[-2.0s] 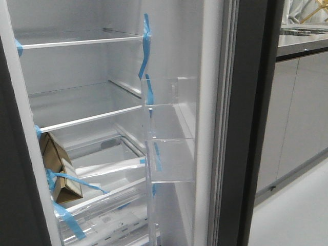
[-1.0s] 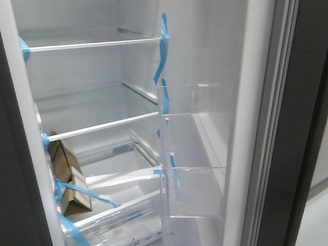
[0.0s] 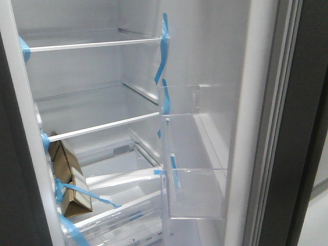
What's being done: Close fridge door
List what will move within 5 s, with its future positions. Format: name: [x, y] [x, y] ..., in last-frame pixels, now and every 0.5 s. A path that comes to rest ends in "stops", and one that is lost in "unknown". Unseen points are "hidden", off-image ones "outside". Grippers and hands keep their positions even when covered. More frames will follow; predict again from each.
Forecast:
dark gray fridge door: [249, 123] [249, 123] [249, 123] [249, 123] [249, 123] [249, 123] [249, 123] [235, 123] [199, 123] [158, 120] [131, 117]

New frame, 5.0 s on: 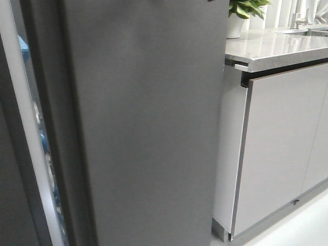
dark gray fridge door: [131, 117] [114, 118] [102, 118] stops

